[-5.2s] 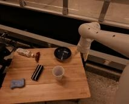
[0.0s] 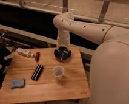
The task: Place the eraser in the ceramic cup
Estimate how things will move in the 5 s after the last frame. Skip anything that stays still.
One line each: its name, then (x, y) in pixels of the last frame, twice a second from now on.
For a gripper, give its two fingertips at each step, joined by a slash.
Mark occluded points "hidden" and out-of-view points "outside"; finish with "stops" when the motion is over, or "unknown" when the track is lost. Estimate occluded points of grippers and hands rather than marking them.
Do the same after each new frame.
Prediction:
robot's right gripper: (57, 50)/(69, 50) (56, 49)/(68, 50) (48, 53)/(61, 55) (45, 54)/(57, 55) (41, 54)/(53, 54) (38, 55)/(51, 55) (36, 56)/(48, 55) (35, 56)/(47, 55) (34, 57)/(46, 55) (33, 57)/(46, 56) (34, 64)/(46, 63)

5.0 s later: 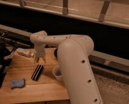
black and white striped eraser: (37, 73) (38, 71) (38, 70) (39, 68) (39, 66) (40, 65) (40, 63) (41, 62) (41, 60) (42, 59) (42, 57)
robot's right gripper: (34, 64)/(46, 63) (34, 66)/(46, 65) (34, 67)/(45, 66) (34, 68)/(45, 66) (33, 70)/(44, 69) (36, 71)/(42, 70) (38, 70)/(39, 70) (38, 70)/(39, 70) (38, 69)/(38, 69) (38, 64)/(39, 64) (42, 55)/(43, 54)

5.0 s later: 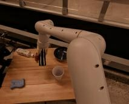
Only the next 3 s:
black and white striped eraser: (42, 57) (45, 58) (47, 59) (50, 60) (53, 60) (55, 61) (58, 62)
robot's right gripper: (42, 55)/(43, 54) (43, 53)/(44, 52) (47, 54)/(48, 54) (52, 51)/(53, 51) (54, 54)/(55, 54) (56, 57)/(57, 56) (58, 58)/(58, 58)

